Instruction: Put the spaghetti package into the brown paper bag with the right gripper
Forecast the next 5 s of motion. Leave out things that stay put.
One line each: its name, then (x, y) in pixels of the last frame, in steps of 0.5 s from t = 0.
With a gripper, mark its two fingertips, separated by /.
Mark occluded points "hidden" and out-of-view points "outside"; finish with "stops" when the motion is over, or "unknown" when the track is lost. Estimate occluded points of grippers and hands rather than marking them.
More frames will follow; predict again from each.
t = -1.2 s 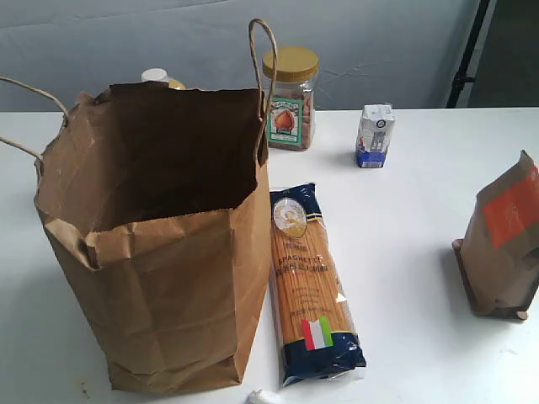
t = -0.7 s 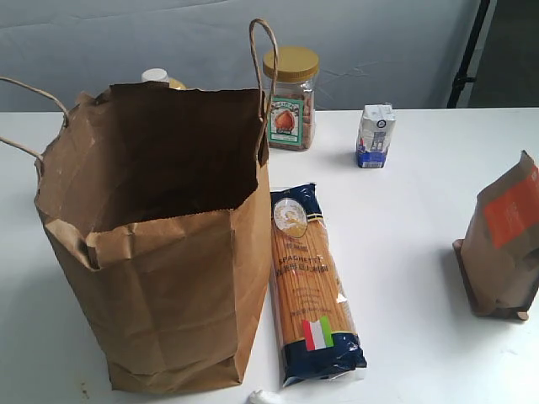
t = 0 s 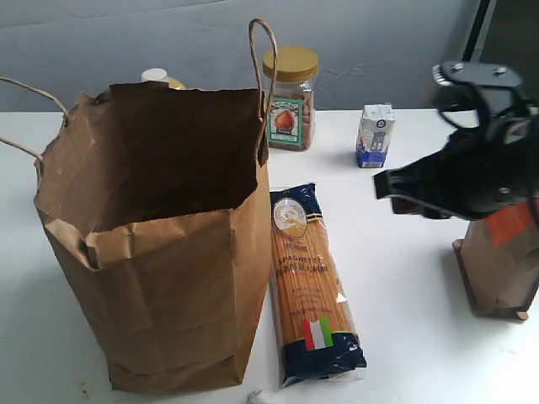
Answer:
spaghetti package: (310, 282) (308, 284) (308, 284) (316, 280) (341, 256) (263, 172) (185, 88) (138, 72) (174, 93) hidden hidden
brown paper bag with handles: (160, 231) (136, 229) (137, 229) (138, 229) (138, 229) (138, 229) (138, 229) (146, 229) (165, 237) (166, 254) (153, 263)
robot's right gripper: (392, 208)/(403, 207) (271, 271)/(322, 261) (279, 284)/(328, 271) (292, 275)/(326, 267) (324, 242)/(347, 239) (327, 106)/(354, 108) outside outside (158, 98)/(184, 82) (135, 126)/(192, 97) outside

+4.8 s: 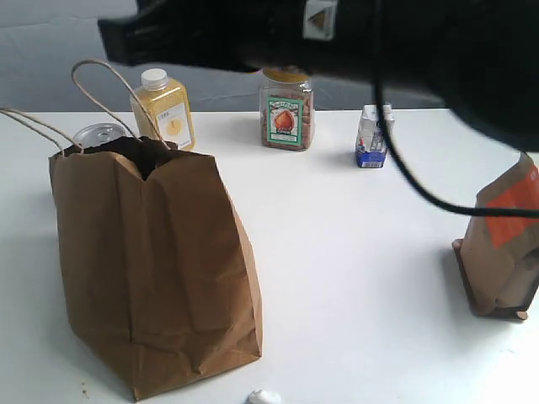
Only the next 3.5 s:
robot's right gripper: (142, 7)/(163, 3) (472, 85)/(473, 85) outside outside stops

